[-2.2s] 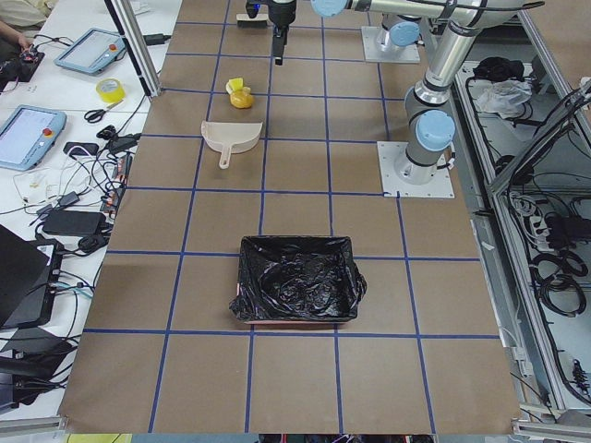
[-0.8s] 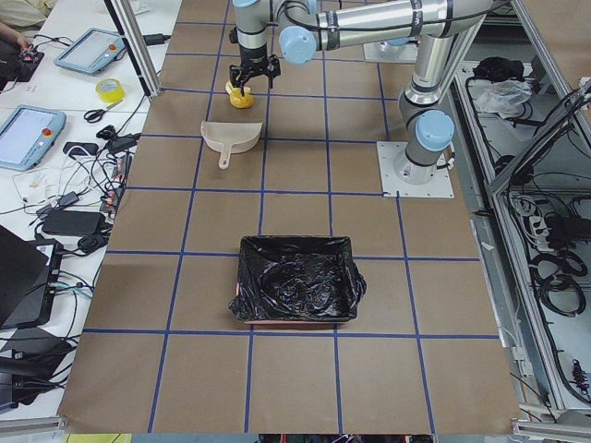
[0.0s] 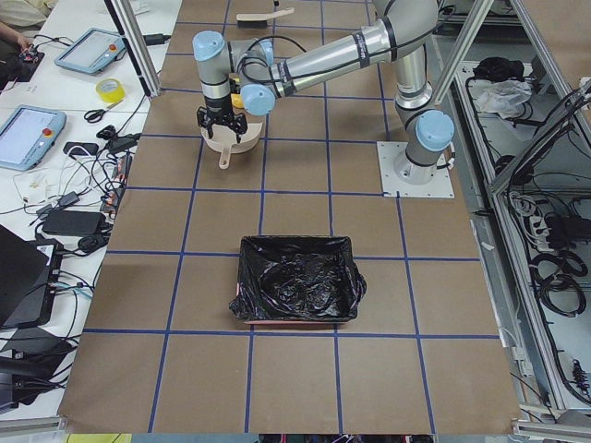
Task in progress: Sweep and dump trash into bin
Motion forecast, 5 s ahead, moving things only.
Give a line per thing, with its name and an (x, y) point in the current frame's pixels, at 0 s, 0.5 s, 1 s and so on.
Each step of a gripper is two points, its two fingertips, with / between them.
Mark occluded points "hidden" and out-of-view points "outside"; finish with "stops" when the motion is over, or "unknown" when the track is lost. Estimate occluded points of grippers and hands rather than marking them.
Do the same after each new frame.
beige hand brush with black bristles: (260, 18) (260, 18) (259, 18) (257, 17) (254, 15) (249, 31) (243, 51) (242, 68) (243, 80) hidden hidden
robot's left gripper: (209, 139)/(235, 144) (199, 151)/(224, 153) (204, 159)/(229, 158) (214, 164)/(239, 161) (215, 163)/(238, 161) (215, 163)/(235, 161) (221, 162)/(230, 161) stops
robot's right gripper: (277, 10)/outside (286, 20)/(284, 10) (286, 19)/(285, 12) (285, 18)/(285, 15) (281, 14)/(281, 11) (277, 27)/(277, 23) (271, 57)/(271, 52) (273, 77)/(274, 73) (273, 90)/(275, 86) (272, 102)/(274, 98) (270, 112)/(272, 109)

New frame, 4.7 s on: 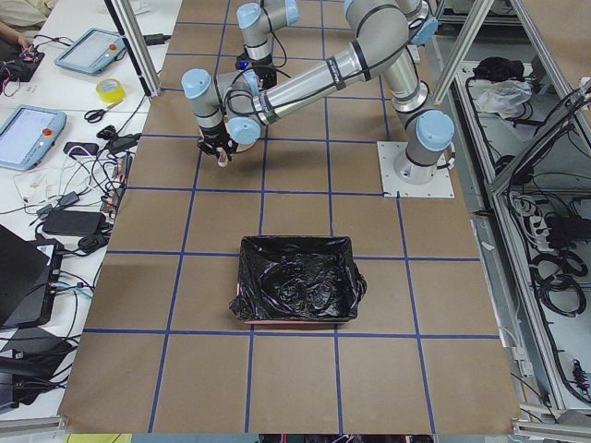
beige dustpan: (231, 138) (231, 138) (231, 138) (231, 137) (231, 136) (232, 153) (243, 189) (258, 231) (273, 274) (278, 283) (282, 290)
beige hand brush with black bristles: hidden hidden hidden hidden (236, 33) (236, 15) (241, 11) (248, 13) (255, 16) stops
yellow sponge piece: hidden hidden hidden hidden (226, 131) (226, 150) (234, 187) (245, 230) (255, 274) (259, 279) (262, 283)
orange-brown potato: hidden hidden hidden hidden hidden hidden hidden hidden (295, 277) (300, 286) (305, 295)
pale croissant: hidden hidden hidden hidden (229, 126) (230, 144) (241, 181) (255, 224) (269, 268) (273, 274) (276, 278)
robot's left gripper: (221, 161)/(230, 160) (222, 161)/(230, 160) (221, 161)/(230, 160) (220, 157)/(229, 156) (218, 156)/(227, 156) (216, 174)/(226, 175) (219, 217)/(230, 220) (233, 272)/(244, 278) (220, 306)/(231, 315) (218, 308)/(228, 317) (226, 308)/(235, 318)
robot's right gripper: (271, 106)/(273, 102) (269, 117)/(272, 114) (269, 120)/(272, 118) (266, 90)/(269, 87) (266, 44)/(267, 40) (264, 15)/(265, 11) (269, 4)/(269, 1) (276, 12)/(276, 8) (280, 13)/(280, 10) stops

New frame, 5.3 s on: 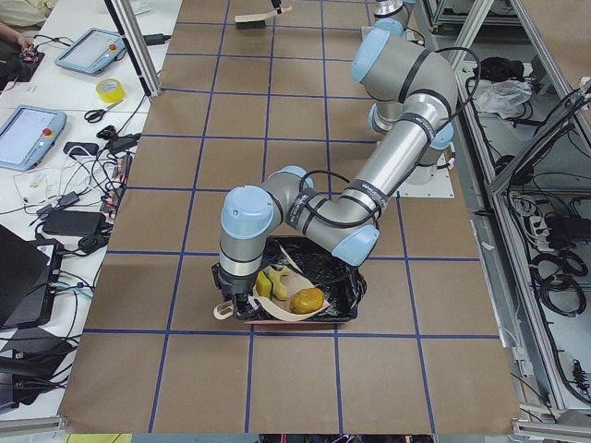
beige dustpan: (284, 293) (293, 287) (295, 287) (293, 277) (279, 230) (265, 184) (249, 147) (229, 123) (225, 123) (226, 130) (227, 135)
yellow sponge piece: (264, 285) (277, 276) (296, 277) (312, 278) stops
orange-brown potato: (307, 300) (315, 294) (321, 292) stops
pale croissant: (278, 280) (290, 272) (309, 266) (324, 261) stops
robot's left gripper: (228, 306)/(237, 316) (238, 295)/(246, 304) (247, 284)/(255, 294) (250, 275)/(258, 285) (242, 263)/(250, 273) (214, 199)/(223, 208) (209, 155)/(220, 160) (207, 140)/(217, 142) (203, 145)/(212, 146) (208, 152)/(217, 152) (216, 160)/(225, 159)
robot's right gripper: (279, 15)/(279, 6) outside outside outside outside stops

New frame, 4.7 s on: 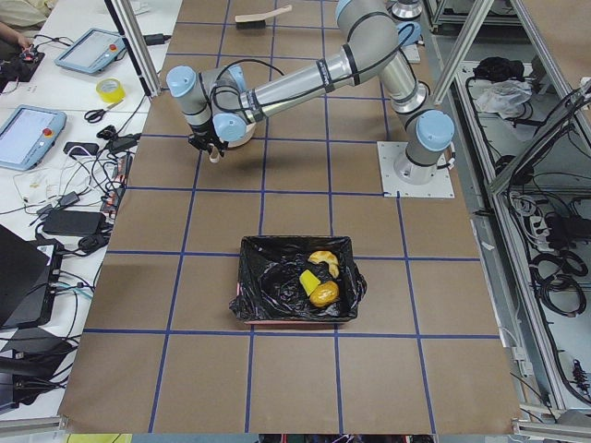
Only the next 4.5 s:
robot's left gripper: (213, 156)/(221, 155) (217, 161)/(226, 160) (212, 157)/(227, 155) (203, 111)/(227, 106) (226, 79)/(250, 68) (248, 67)/(266, 50) (258, 67)/(267, 49) (268, 71)/(275, 52) stops

